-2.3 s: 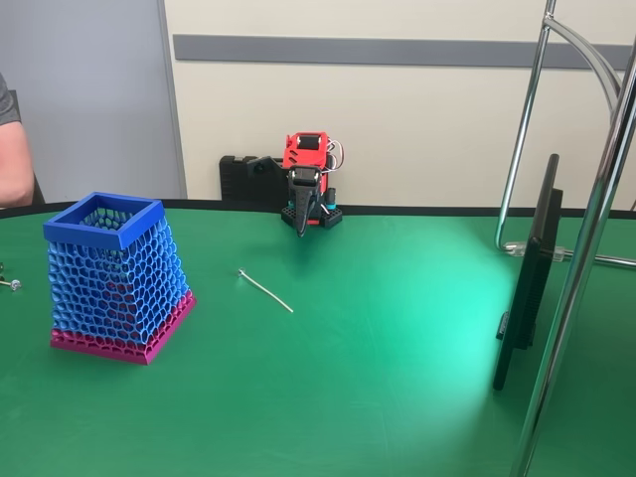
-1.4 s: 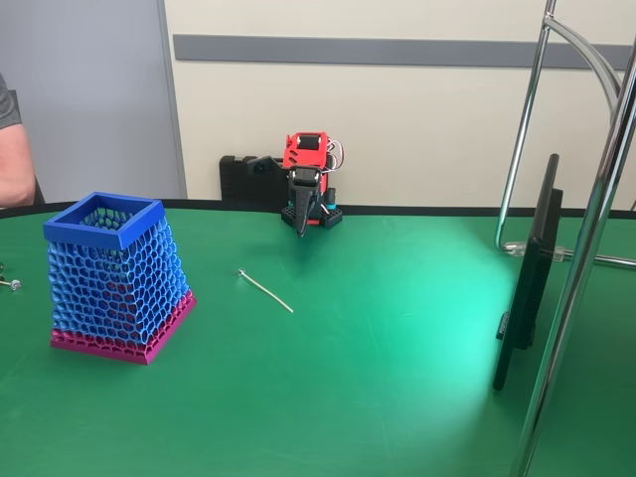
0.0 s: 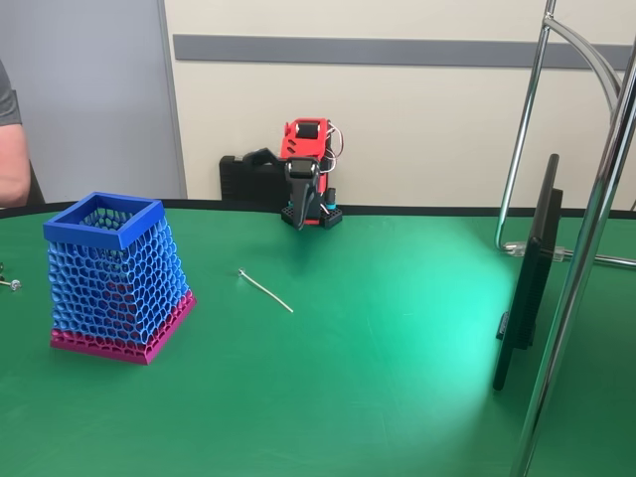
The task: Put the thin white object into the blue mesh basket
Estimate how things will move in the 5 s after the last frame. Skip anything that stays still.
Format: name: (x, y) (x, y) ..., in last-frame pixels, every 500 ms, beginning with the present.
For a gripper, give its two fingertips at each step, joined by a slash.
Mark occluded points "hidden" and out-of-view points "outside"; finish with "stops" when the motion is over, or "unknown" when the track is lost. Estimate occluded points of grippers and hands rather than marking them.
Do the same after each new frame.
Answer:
thin white stem: (265, 290) (265, 290) (265, 290) (265, 290) (265, 290) (265, 290) (265, 290) (266, 290) (269, 284) (242, 235) (166, 134)
gripper: (298, 231)/(298, 231) (282, 216)/(282, 216) (252, 227)/(252, 227) (261, 250)/(254, 250) (253, 259)/(246, 261) (251, 269)/(242, 272) (249, 273)/(239, 276) (249, 276)/(242, 279) (250, 277)/(248, 278) (224, 244)/(222, 243) (137, 124)/(136, 122)

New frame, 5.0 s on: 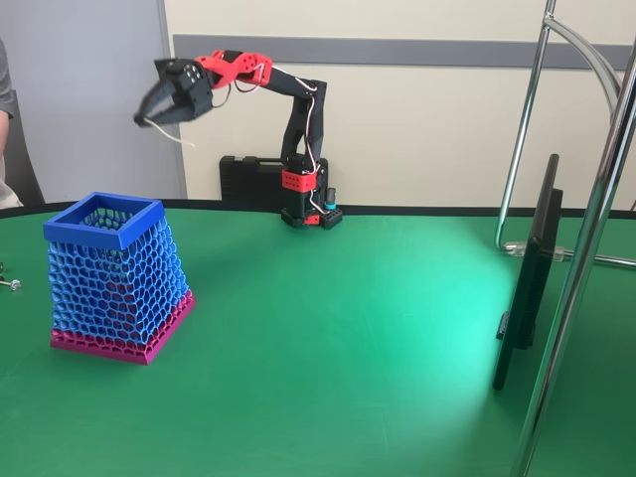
thin white stem: (166, 134) (104, 113) (91, 188) (104, 204) (118, 216) (135, 218) (136, 229) (136, 239) stops
gripper: (137, 124)/(136, 122) (83, 82)/(82, 79) (63, 145)/(63, 144) (68, 170)/(69, 168) (89, 187)/(95, 184) (116, 190)/(125, 188) (155, 196)/(170, 194) (187, 185)/(201, 177) (227, 177)/(236, 160) (271, 202)/(275, 188) (294, 227)/(294, 222)

